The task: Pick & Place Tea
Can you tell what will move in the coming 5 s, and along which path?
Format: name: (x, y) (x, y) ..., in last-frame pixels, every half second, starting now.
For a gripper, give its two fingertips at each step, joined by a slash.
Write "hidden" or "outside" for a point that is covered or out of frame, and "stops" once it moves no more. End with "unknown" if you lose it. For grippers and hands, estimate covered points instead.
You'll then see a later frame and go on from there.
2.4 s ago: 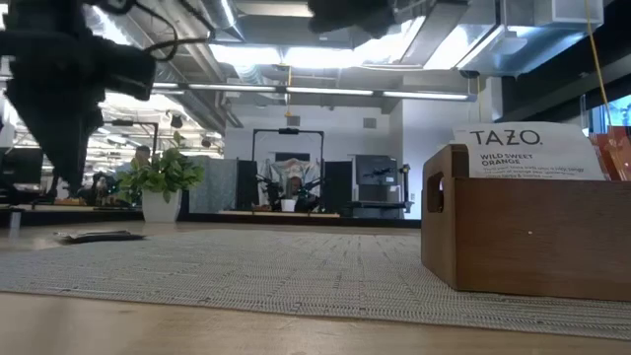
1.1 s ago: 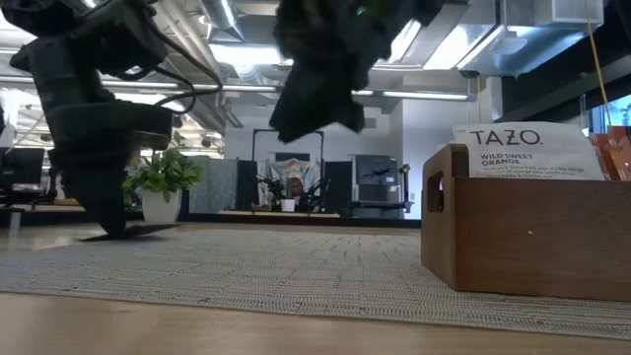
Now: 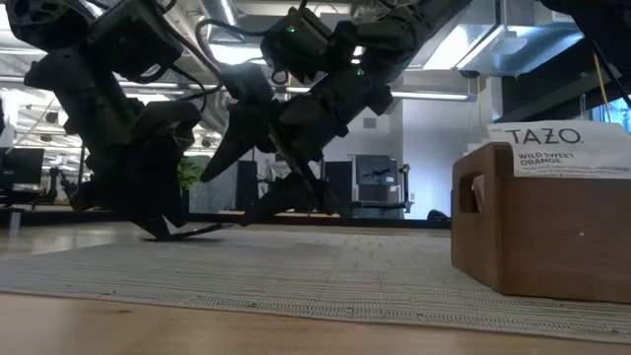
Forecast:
green tea packet: (186, 234) (186, 234) (184, 232) hidden hidden hidden hidden (407, 244) stops
robot's left gripper: (160, 244)/(175, 234) (162, 243)/(176, 234) (162, 243)/(177, 234) (163, 243)/(178, 234) (193, 170)/(202, 156) (240, 22)/outside outside outside (368, 95)/(377, 79) (379, 194)/(379, 194) (372, 234)/(372, 234)
robot's right gripper: (203, 170)/(238, 213) (195, 173)/(235, 217) (190, 191)/(221, 227) (204, 207)/(212, 216) (213, 195)/(216, 199) (319, 69)/(323, 72) outside outside outside (446, 33)/(452, 40) (426, 144)/(443, 161)

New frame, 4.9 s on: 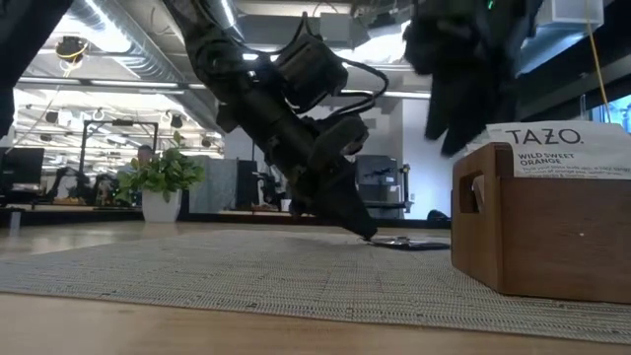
green tea packet: (407, 244) (410, 243) (413, 242) (408, 235) (411, 235) (404, 235) (416, 165) hidden hidden hidden hidden
grey woven placemat: (307, 275) (307, 275) (307, 275) (300, 261) (303, 272) stops
robot's left gripper: (372, 234)/(372, 234) (369, 251)/(369, 251) (365, 260)/(365, 260) (365, 261)/(365, 261) (365, 261)/(365, 261) (367, 239)/(367, 239) (374, 137)/(377, 133) (383, 19)/outside outside outside outside
robot's right gripper: (432, 128)/(449, 144) (441, 193)/(463, 210) (437, 214)/(465, 236) (425, 219)/(451, 242) (421, 216)/(436, 231) (430, 225)/(431, 226) (421, 152)/(421, 153) outside outside outside outside

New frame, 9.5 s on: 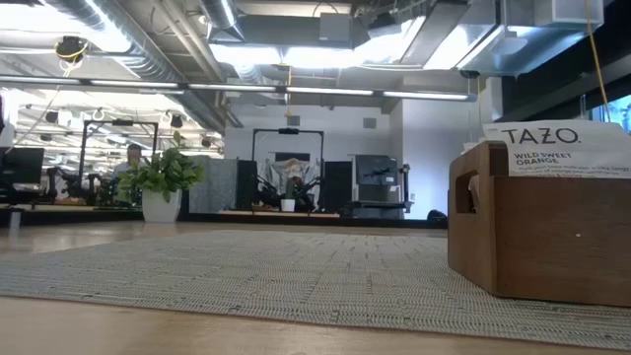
robot's left gripper: outside outside outside outside (25, 79)/(21, 61) outside outside outside outside outside (22, 240)/(21, 239)
robot's right gripper: outside outside outside outside outside outside outside outside outside/(423, 17) (349, 62)/(352, 80) (335, 81)/(339, 96)

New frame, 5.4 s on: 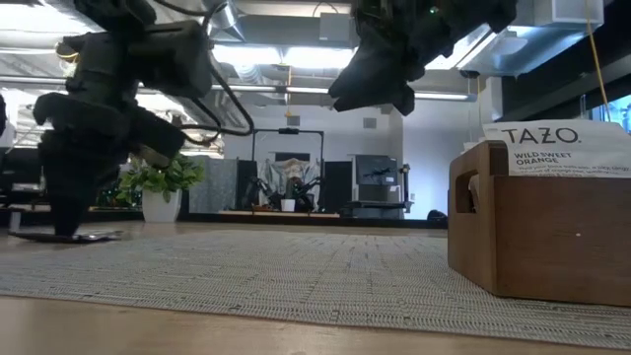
dark purple tea packet: (65, 237) (141, 235) (174, 234) (191, 234) (194, 234) (192, 234) (191, 234) (191, 234) (194, 234) (199, 234) (199, 234)
grey woven placemat: (303, 276) (303, 276) (307, 275) (315, 273) stops
robot's left gripper: (68, 238)/(66, 236) (141, 236)/(139, 234) (177, 231)/(173, 230) (185, 232)/(181, 232) (190, 237)/(186, 237) (189, 237)/(185, 238) (194, 214)/(190, 214) (179, 206)/(178, 206) (174, 234)/(176, 234) stops
robot's right gripper: (330, 87)/(336, 100) (298, 89)/(306, 104) (249, 146)/(258, 163) (228, 195)/(241, 208) (226, 203)/(239, 216) (227, 204)/(239, 216) (221, 186)/(230, 195) (251, 213)/(260, 219) (244, 206)/(254, 214) (235, 217)/(248, 229) (227, 212)/(240, 225)

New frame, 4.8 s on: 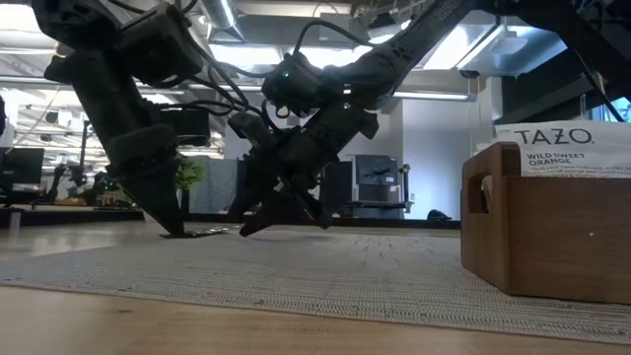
dark purple tea packet: (199, 234) (199, 234) (241, 176) (282, 118) hidden hidden hidden hidden hidden hidden hidden
robot's left gripper: (177, 235)/(179, 235) (177, 235)/(178, 235) (185, 210)/(186, 208) (216, 106)/(218, 96) (216, 92)/(220, 82) (217, 108)/(221, 99) (218, 136)/(222, 129) (226, 130)/(230, 122) (226, 130)/(230, 122) (226, 128)/(230, 120) outside
robot's right gripper: (226, 211)/(240, 225) (232, 216)/(238, 221) (238, 214)/(239, 215) (283, 113)/(284, 113) outside outside outside outside outside outside outside

